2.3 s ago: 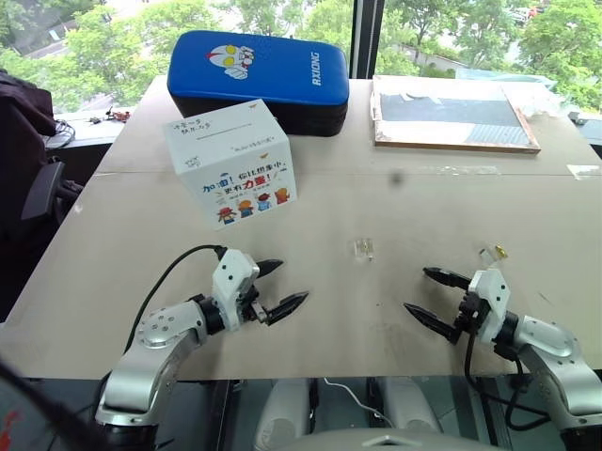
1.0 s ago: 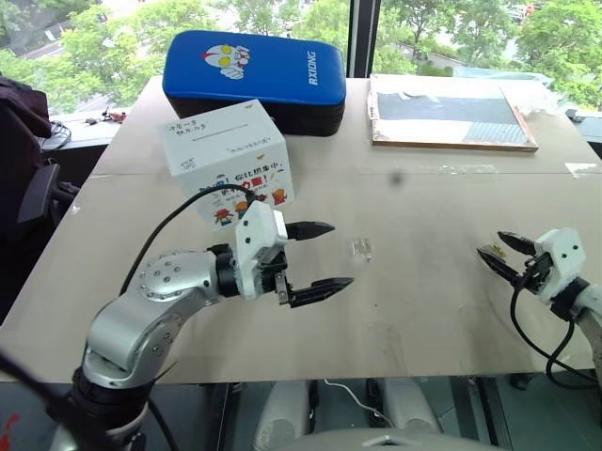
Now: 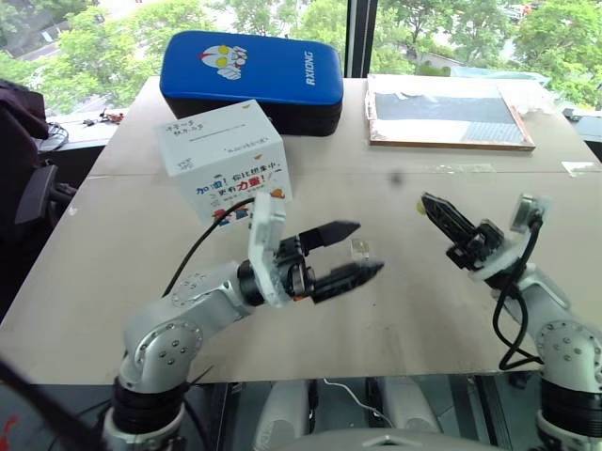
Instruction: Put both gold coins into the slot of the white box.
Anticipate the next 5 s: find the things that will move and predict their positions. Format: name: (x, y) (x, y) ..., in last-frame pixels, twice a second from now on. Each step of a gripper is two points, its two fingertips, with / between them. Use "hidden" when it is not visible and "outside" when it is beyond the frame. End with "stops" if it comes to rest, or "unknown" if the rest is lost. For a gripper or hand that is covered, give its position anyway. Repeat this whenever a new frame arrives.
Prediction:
gold coin: (424, 206) (388, 192) (364, 189) (357, 192) (357, 195) (353, 187) (245, 126) (204, 123) (204, 127) (201, 127) hidden
left gripper: (360, 225)/(384, 264) (358, 204)/(374, 220) (354, 195)/(361, 200) (356, 195)/(358, 195) (357, 195)/(359, 196) (349, 191)/(352, 192) (242, 125)/(244, 129) (201, 119)/(203, 123) (201, 123)/(204, 128) (199, 125)/(204, 129) (188, 104)/(205, 129)
right gripper: (426, 193)/(421, 196) (391, 176)/(385, 179) (366, 172)/(361, 175) (357, 175)/(353, 178) (358, 177)/(354, 180) (352, 177)/(349, 186) (394, 169)/(383, 196) (393, 146)/(373, 182) (397, 131)/(370, 166) stops

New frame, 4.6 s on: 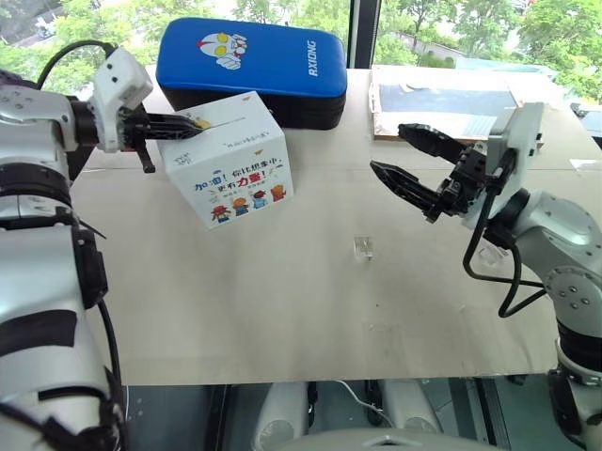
gold coin: (366, 245) (366, 245) (357, 247) (363, 244) (360, 241) (329, 219) (326, 226) (323, 232) (324, 233) (330, 229) (272, 157)
left gripper: (198, 125)/(203, 130) (185, 99)/(206, 129) (280, 183)/(279, 219) (295, 238)/(305, 271) (294, 229)/(309, 260) (315, 195)/(329, 220) (325, 205)/(331, 217) (328, 214)/(331, 220) (328, 216)/(331, 221) (334, 213)/(336, 218) (276, 142)/(279, 146)
right gripper: (398, 129)/(370, 163) (395, 133)/(367, 165) (376, 216)/(355, 245) (365, 231)/(343, 256) (362, 236)/(357, 241) (333, 214)/(326, 222) (330, 221)/(322, 229) (328, 226)/(318, 235) (328, 227)/(318, 237) (328, 216)/(314, 240) (352, 181)/(331, 214)

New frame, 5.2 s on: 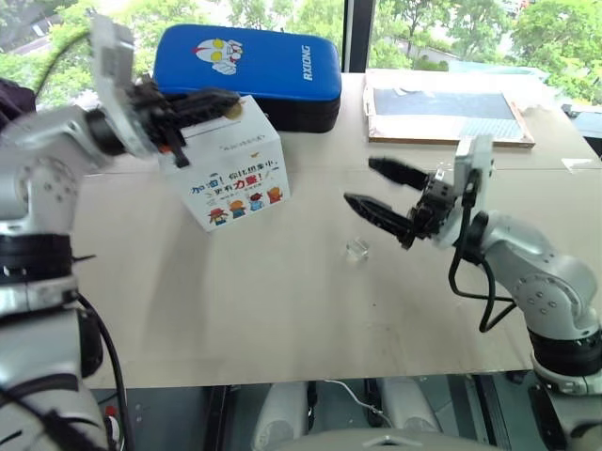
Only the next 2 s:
gold coin: (231, 110) (190, 107) (196, 126) hidden hidden
left gripper: (236, 95)/(239, 100) (195, 96)/(199, 100) (201, 118)/(206, 124) (208, 107)/(217, 123) (270, 124)/(277, 149)
right gripper: (368, 162)/(343, 195) (361, 147)/(332, 190) (353, 145)/(321, 187) (359, 160)/(329, 198) (398, 203)/(372, 237)

